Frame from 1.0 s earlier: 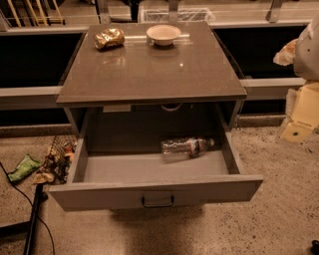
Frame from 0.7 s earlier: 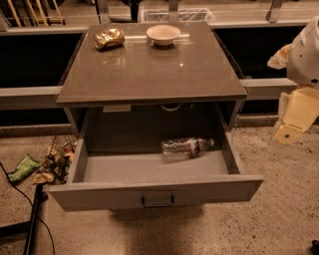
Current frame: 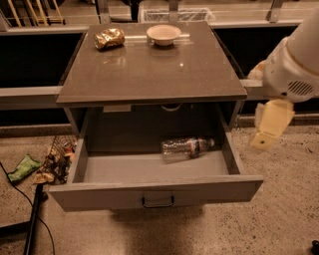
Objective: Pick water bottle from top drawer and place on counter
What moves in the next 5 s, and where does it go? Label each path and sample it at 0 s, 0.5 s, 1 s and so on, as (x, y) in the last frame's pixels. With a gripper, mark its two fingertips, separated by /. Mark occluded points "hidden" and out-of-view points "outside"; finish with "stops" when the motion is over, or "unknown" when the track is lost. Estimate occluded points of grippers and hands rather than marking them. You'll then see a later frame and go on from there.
clear plastic water bottle: (186, 147) (186, 147) (186, 147) (186, 147) (186, 147) (186, 147) (186, 147) (186, 149) (186, 153) (188, 155) (191, 156)
robot gripper with yellow fingers: (255, 149)/(249, 77) (238, 156)/(234, 89) (221, 162)/(218, 101) (207, 166)/(206, 109) (199, 162)/(199, 111) (191, 160)/(192, 114) (183, 162)/(186, 120) (178, 164)/(180, 128) (176, 163)/(177, 141) (175, 165)/(177, 145) (177, 165)/(179, 147)

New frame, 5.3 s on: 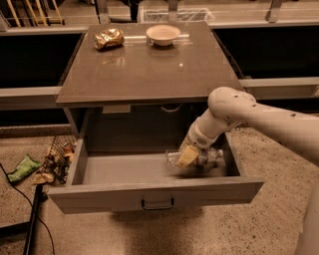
clear plastic water bottle: (193, 157) (205, 144) (210, 139) (208, 116) (206, 99) (201, 83) (193, 64) (185, 58) (179, 58) (174, 60) (170, 62)
robot gripper with yellow fingers: (179, 165)/(180, 149) (189, 154)/(191, 135) (193, 150)/(195, 130) (191, 127)/(192, 106) (189, 111)/(189, 88) (185, 95)/(185, 71) (176, 75)/(177, 52) (168, 67)/(171, 47) (162, 65)/(166, 47) (161, 69)/(167, 49) (159, 72)/(167, 51)

